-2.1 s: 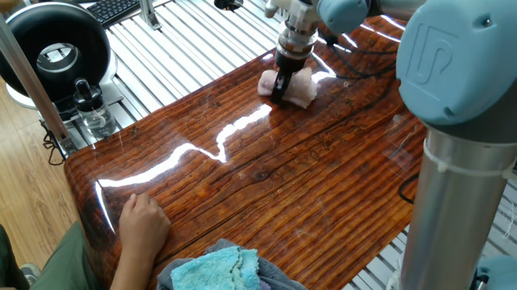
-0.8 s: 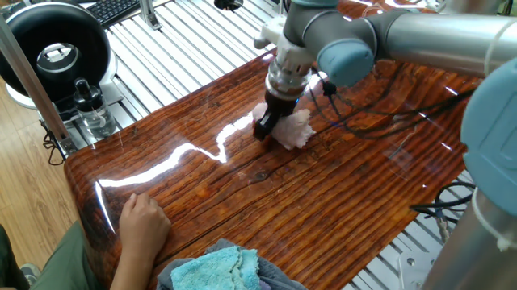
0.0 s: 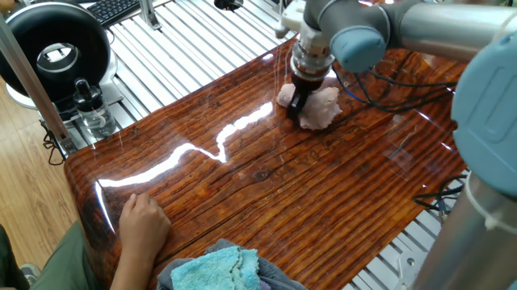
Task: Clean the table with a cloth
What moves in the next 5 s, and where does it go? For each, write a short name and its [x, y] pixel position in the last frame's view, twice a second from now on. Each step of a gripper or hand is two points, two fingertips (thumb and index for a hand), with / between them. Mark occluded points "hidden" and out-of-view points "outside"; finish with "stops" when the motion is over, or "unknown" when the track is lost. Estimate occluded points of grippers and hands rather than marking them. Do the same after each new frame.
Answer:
pink cloth: [311, 106] [313, 116] [303, 126] [295, 133] [288, 139] [283, 165] [275, 185] [263, 193] [269, 179] [276, 161] [276, 146]
human hand: [123, 214]/[133, 195] [123, 214]/[133, 195] [123, 214]/[133, 195] [123, 214]/[133, 195] [123, 214]/[133, 195] [123, 214]/[133, 195] [123, 214]/[133, 195] [126, 212]/[141, 191] [134, 208]/[160, 182] [152, 192]/[183, 173] [149, 192]/[184, 174]
gripper: [295, 111]/[295, 111] [296, 125]/[296, 124] [286, 137]/[286, 137] [276, 135]/[277, 135] [272, 146]/[272, 146] [271, 168]/[272, 167] [257, 191]/[257, 190] [239, 202]/[239, 201] [244, 191]/[244, 191] [259, 164]/[259, 164] [260, 148]/[260, 148]

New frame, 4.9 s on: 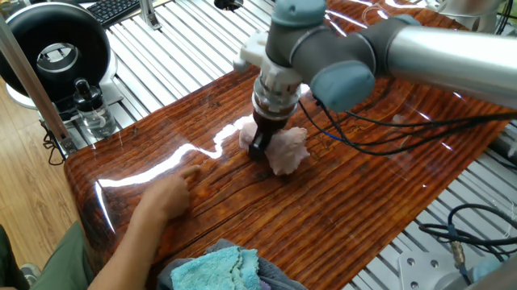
pink cloth: [276, 147] [272, 147] [253, 155] [238, 161] [230, 161] [231, 163] [223, 168] [211, 171] [222, 157] [233, 144] [246, 145]
human hand: [160, 185]/[200, 168] [116, 213]/[135, 193] [114, 214]/[133, 195] stops
gripper: [260, 150]/[260, 150] [259, 146]/[260, 146] [253, 148]/[253, 147] [225, 157]/[225, 157] [210, 159]/[210, 159] [222, 158]/[222, 158] [213, 166]/[213, 166] [191, 171]/[192, 171] [193, 158]/[193, 158] [213, 144]/[213, 144] [230, 139]/[230, 139]

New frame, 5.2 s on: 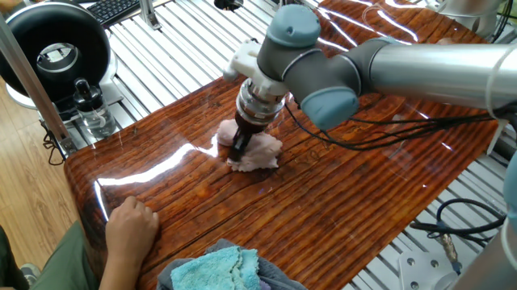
pink cloth: [250, 147] [253, 152] [246, 154] [238, 157] [220, 167] [204, 174] [213, 165] [231, 156] [238, 164] stops
human hand: [113, 215]/[131, 197] [113, 215]/[131, 197] [113, 215]/[131, 197] [113, 215]/[131, 197] [113, 215]/[131, 197] [111, 216]/[125, 197] [106, 217]/[115, 200] [107, 217]/[118, 199] stops
gripper: [237, 147]/[237, 147] [245, 156]/[245, 156] [231, 155]/[231, 155] [218, 160]/[219, 160] [201, 169]/[201, 169] [187, 172]/[187, 172] [201, 161]/[201, 161] [217, 151]/[217, 151] [221, 156]/[231, 148] [226, 154]/[242, 139] [227, 147]/[244, 132]

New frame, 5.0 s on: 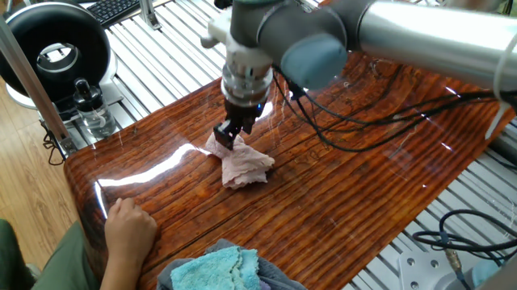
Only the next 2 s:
gripper: [227, 146]/[243, 132] [237, 130]/[244, 124] [250, 121]/[252, 120] [239, 124]/[241, 122] [242, 125]/[245, 124]

